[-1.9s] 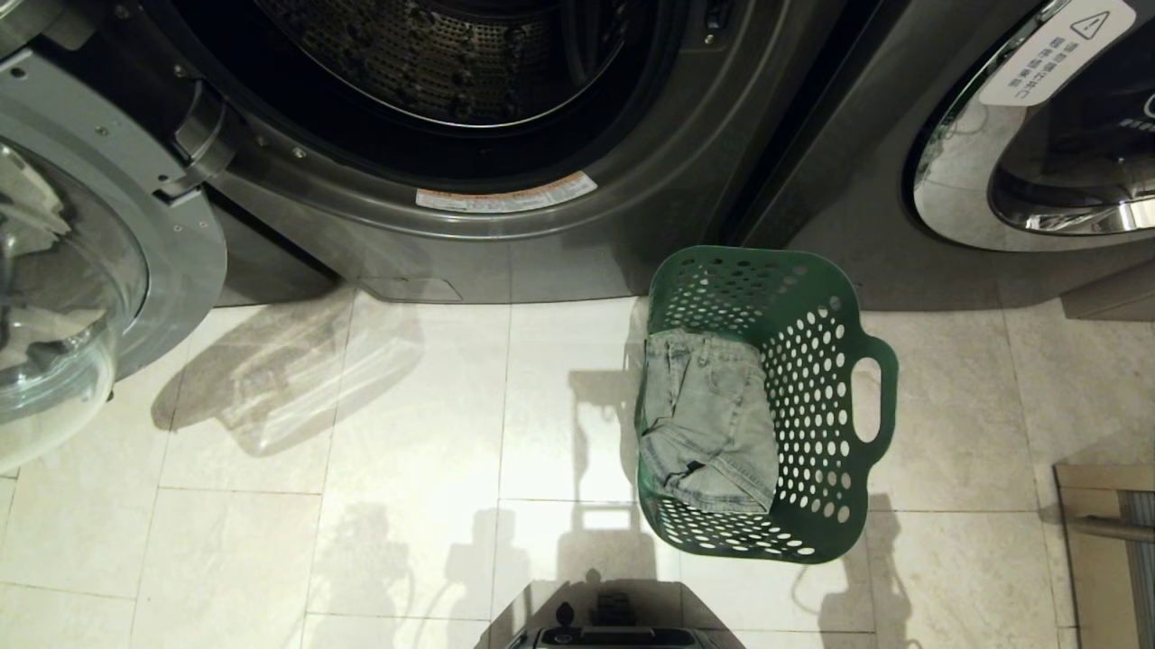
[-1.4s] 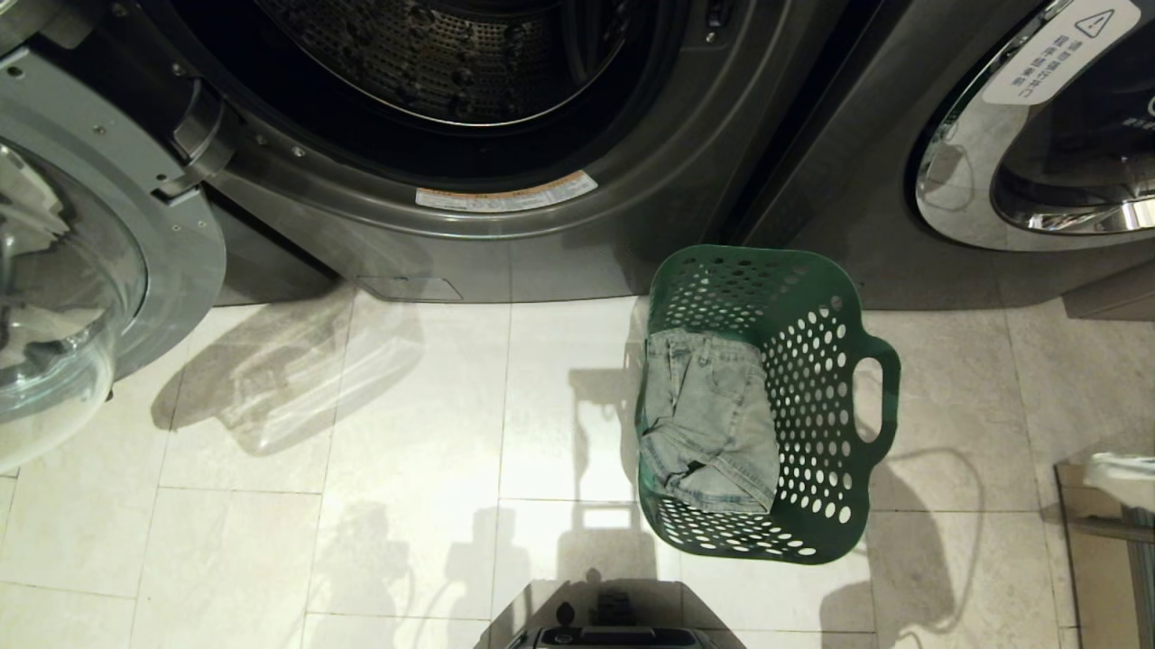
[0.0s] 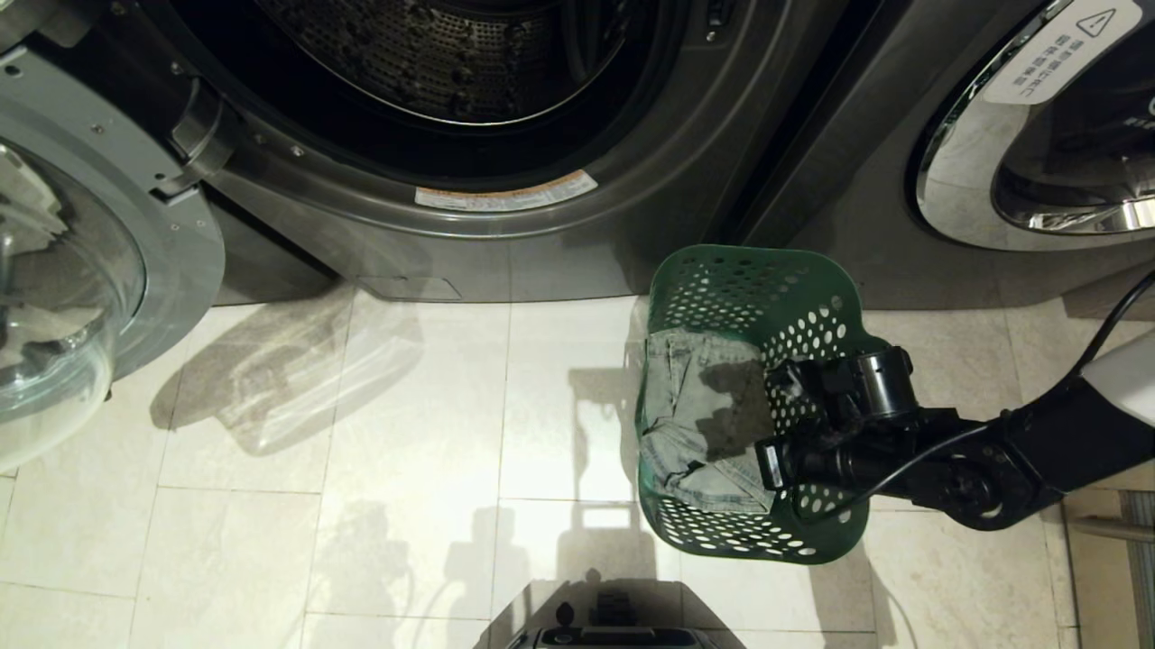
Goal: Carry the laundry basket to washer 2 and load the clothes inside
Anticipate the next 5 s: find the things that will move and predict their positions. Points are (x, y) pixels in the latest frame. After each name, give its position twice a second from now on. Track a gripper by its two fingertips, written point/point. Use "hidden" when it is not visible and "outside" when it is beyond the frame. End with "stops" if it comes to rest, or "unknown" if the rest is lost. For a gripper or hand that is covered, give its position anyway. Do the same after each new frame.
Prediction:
robot's right gripper: (751, 448)/(753, 448) (731, 435)/(762, 427) (712, 422)/(761, 411) (725, 454)/(782, 442) (731, 473)/(791, 460) (714, 486)/(774, 469) (714, 490)/(761, 476) (739, 487)/(742, 486) (739, 484)/(742, 483) (753, 486)/(757, 485) (785, 466)/(789, 465)

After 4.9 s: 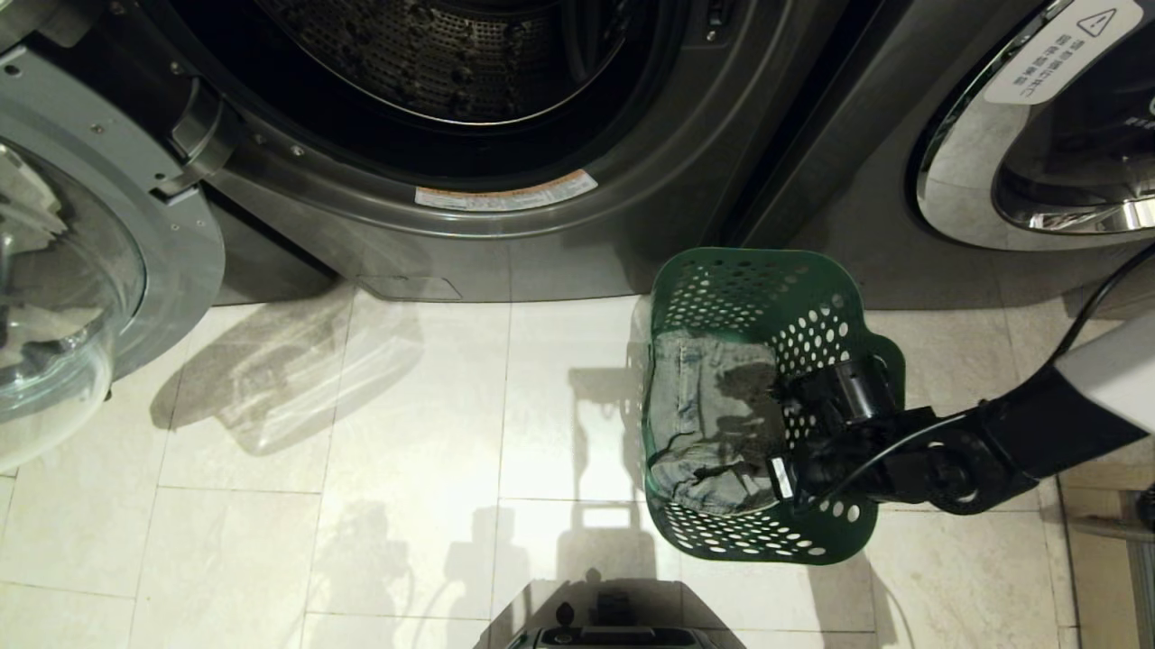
grey denim shorts: (718, 424) (748, 431) (808, 357) (875, 262) (916, 316) (951, 383) (944, 393) (965, 433) (979, 417) (974, 432) (1017, 412)
green perforated laundry basket: (763, 406) (763, 406) (763, 406) (763, 406) (763, 406) (763, 406) (763, 406) (772, 406) (809, 405) (869, 402) (921, 400)
robot's right gripper: (781, 469)/(785, 468) (805, 457)/(809, 455) (913, 311)/(919, 308) (1057, 67)/(1065, 66) (1143, 207)/(1150, 205) outside outside outside outside outside outside

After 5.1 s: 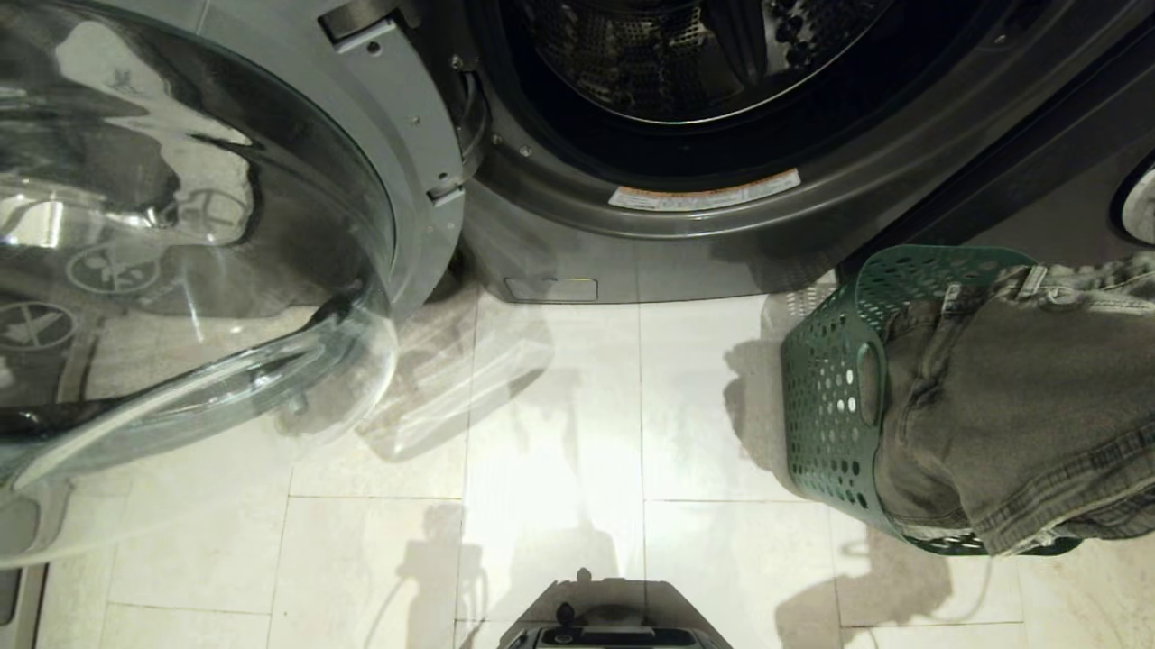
grey denim shorts: (1023, 409) (1032, 407) (1031, 400) (1029, 390) (1029, 395) (1039, 407) (1079, 473) (1016, 464) (984, 444) (985, 432) (984, 415)
green perforated laundry basket: (928, 400) (942, 402) (942, 402) (942, 402) (942, 402) (954, 409) (1032, 501) (1003, 515) (961, 502) (927, 489) (897, 478)

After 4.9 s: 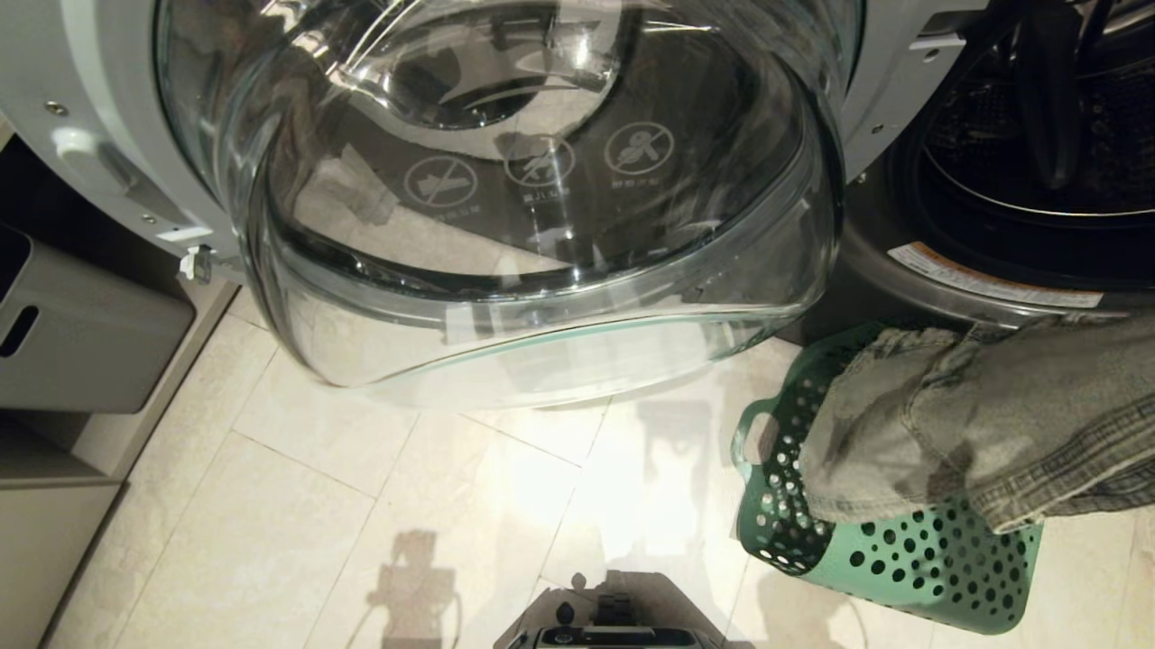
grey denim shorts: (985, 422) (979, 369) (989, 306) (999, 293) (994, 290) (998, 268) (1002, 258) (1007, 241) (998, 235) (994, 233) (989, 233)

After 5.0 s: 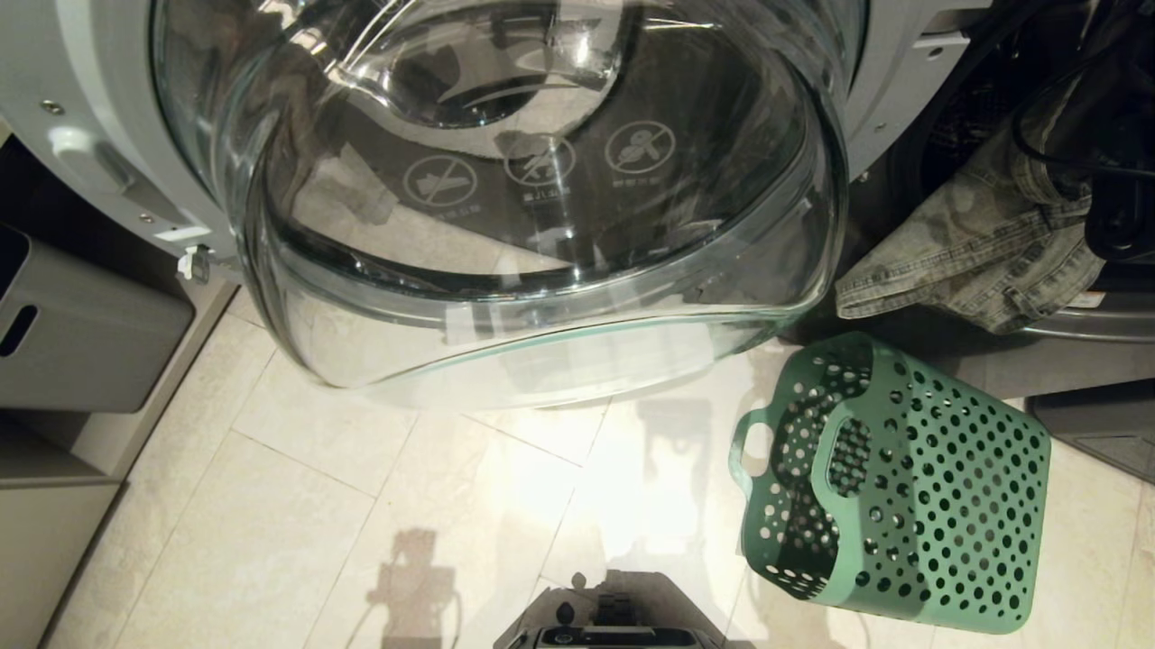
robot's right gripper: outside outside outside (1131, 88)/outside (1066, 162)/outside (1032, 232)/(1151, 262) (963, 254)/(1050, 289) (911, 263)/(978, 302) (887, 255)/(948, 298) (868, 263)/(927, 305) (875, 271)/(904, 292)

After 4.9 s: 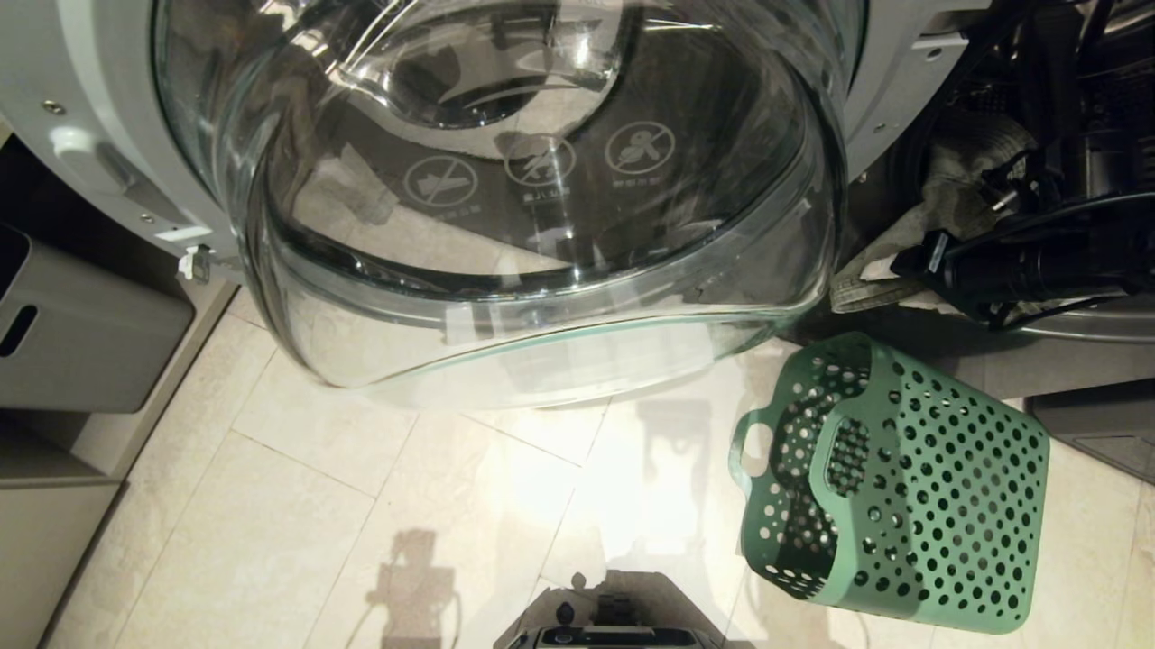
grey denim shorts: (971, 229) (968, 227) (983, 210) (999, 192) (1003, 190) (1007, 168) (998, 142) (1003, 128) stops
robot's right gripper: (872, 268)/(910, 295) (885, 284)/(890, 287) (919, 217)/(924, 220) (968, 188)/(975, 190) (1028, 124)/(1035, 126) (1063, 73)/(1071, 74) (1104, 5)/(1113, 5) outside outside outside (1076, 68)/outside

